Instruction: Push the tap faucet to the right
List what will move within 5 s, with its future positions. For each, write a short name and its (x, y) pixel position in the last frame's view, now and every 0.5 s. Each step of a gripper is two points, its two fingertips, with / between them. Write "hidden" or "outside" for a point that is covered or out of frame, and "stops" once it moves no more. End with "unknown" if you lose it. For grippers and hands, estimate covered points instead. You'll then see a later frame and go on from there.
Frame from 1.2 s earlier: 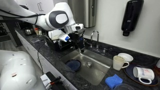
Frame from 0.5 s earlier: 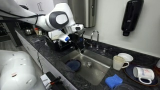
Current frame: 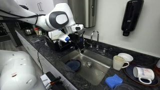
gripper: (83, 52)/(77, 49) (82, 49)/(77, 46) (84, 44)/(78, 41) (86, 39)/(80, 37) (87, 37)/(81, 36) (90, 38)/(84, 36) (91, 38)/(85, 36) (94, 37)/(87, 36) (98, 37)/(91, 36) (100, 37)/(94, 36) (103, 37)/(97, 36)

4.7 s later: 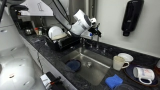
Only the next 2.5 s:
chrome gooseneck faucet: (96, 38) (97, 39) (99, 39) stops
gripper: (100, 36)/(94, 36) (105, 39)/(99, 38) (109, 41)/(102, 39) (108, 47)/(101, 45) (112, 54)/(104, 52) (114, 49)/(104, 48)

